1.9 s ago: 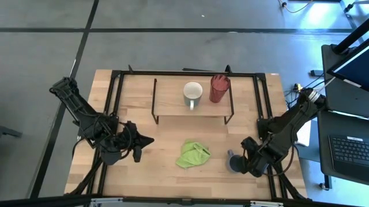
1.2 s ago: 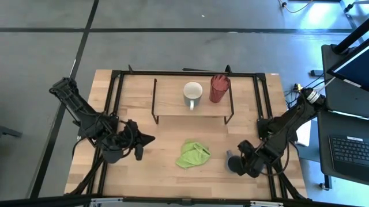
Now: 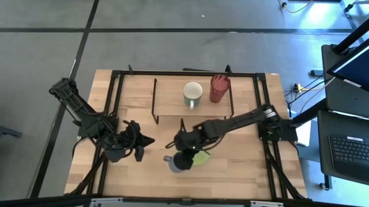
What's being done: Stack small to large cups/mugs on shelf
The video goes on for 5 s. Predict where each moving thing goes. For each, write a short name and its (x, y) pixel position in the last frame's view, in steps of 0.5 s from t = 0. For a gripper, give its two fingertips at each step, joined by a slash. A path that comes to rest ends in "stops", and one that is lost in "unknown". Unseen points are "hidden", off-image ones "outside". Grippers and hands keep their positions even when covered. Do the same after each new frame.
small blue-gray mug: (175, 164) (172, 159) (173, 156) (174, 154) (174, 152) (174, 152) (174, 152) (174, 152) (174, 156) (173, 159) (172, 163)
robot's left gripper: (155, 140)/(155, 141) (153, 142)/(153, 142) (152, 143)/(153, 143) (152, 144)/(152, 145) (155, 152)/(155, 152) (163, 143)/(163, 143) (167, 136)/(167, 136) (169, 140)/(169, 140) (173, 146)/(173, 146) (165, 159)/(165, 159) (161, 165)/(161, 165)
robot's right gripper: (185, 154)/(185, 154) (179, 152)/(180, 151) (176, 151)/(177, 149) (170, 141)/(172, 137) (199, 109)/(202, 104) (210, 124)/(213, 120) (211, 130)/(212, 129) (213, 130)/(214, 130) (214, 131)/(214, 130) (215, 137)/(215, 136) (198, 157)/(201, 152)

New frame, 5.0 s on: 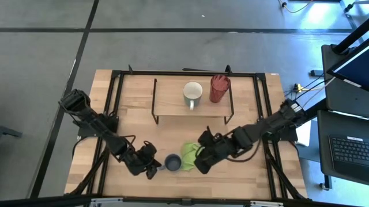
robot's left gripper: (161, 165)/(161, 165) (160, 168)/(160, 168) (165, 171)/(165, 171) (172, 175)/(172, 175) (159, 165)/(159, 165) (163, 167)/(163, 167) (167, 173)/(167, 173) (168, 170)/(168, 170) (159, 158)/(161, 160) (164, 158)/(167, 159) (167, 164)/(170, 164)
robot's right gripper: (198, 157)/(201, 152) (191, 168)/(194, 165) (183, 169)/(185, 167) (184, 168)/(186, 165) (186, 170)/(187, 168) (185, 169)/(187, 166) (184, 166)/(186, 164) (185, 166)/(187, 164) (183, 163)/(185, 159) (193, 135)/(196, 130) (203, 124)/(207, 118)

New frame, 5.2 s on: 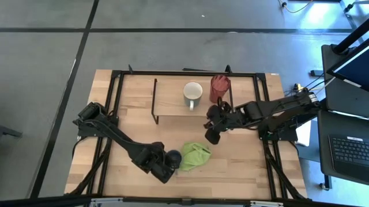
small blue-gray mug: (174, 160) (174, 160) (174, 160) (174, 160) (176, 161) (176, 160) (173, 140) (170, 110) (170, 98) (167, 100) (166, 103)
robot's left gripper: (166, 163)/(169, 163) (162, 162)/(166, 162) (163, 160)/(167, 160) (165, 159)/(169, 159) (166, 157)/(169, 157) (168, 158)/(168, 158) (159, 137)/(159, 137) (160, 105)/(160, 105) (160, 93)/(160, 93) (157, 96)/(157, 96) (157, 97)/(157, 97)
robot's right gripper: (204, 125)/(207, 119) (207, 150)/(206, 141) (245, 122)/(243, 113) (253, 145)/(250, 137) (253, 146)/(251, 139) (254, 142)/(252, 135) (252, 139)/(251, 132) (246, 148)/(244, 142) (245, 146)/(243, 140) stops

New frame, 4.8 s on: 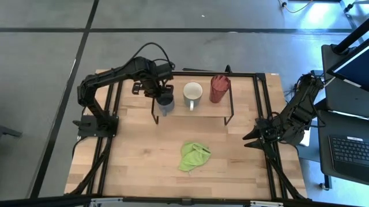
robot's left gripper: (157, 98)/(157, 98) (159, 95)/(159, 95) (159, 95)/(160, 95) (157, 93)/(159, 94) (178, 81)/(180, 82) (174, 124)/(176, 126) (192, 146)/(191, 149) (189, 140)/(188, 142) (170, 155)/(167, 157) (150, 116)/(149, 118) (128, 112)/(127, 115)
robot's right gripper: (244, 146)/(243, 139) (244, 145)/(243, 139) (244, 145)/(243, 139) (244, 145)/(243, 139) (263, 145)/(257, 139) (314, 156)/(301, 151) (308, 148)/(297, 143) (298, 145)/(287, 139) (292, 141)/(282, 134) (287, 141)/(277, 133) (279, 140)/(271, 131)

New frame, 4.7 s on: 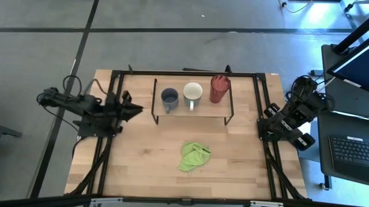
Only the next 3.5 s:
robot's left gripper: (144, 109)/(144, 111) (122, 114)/(121, 116) (142, 117)/(141, 119) (146, 119)/(146, 121) stops
robot's right gripper: (281, 138)/(272, 130) (277, 138)/(270, 129) (254, 147)/(250, 139) (247, 153)/(243, 145) stops

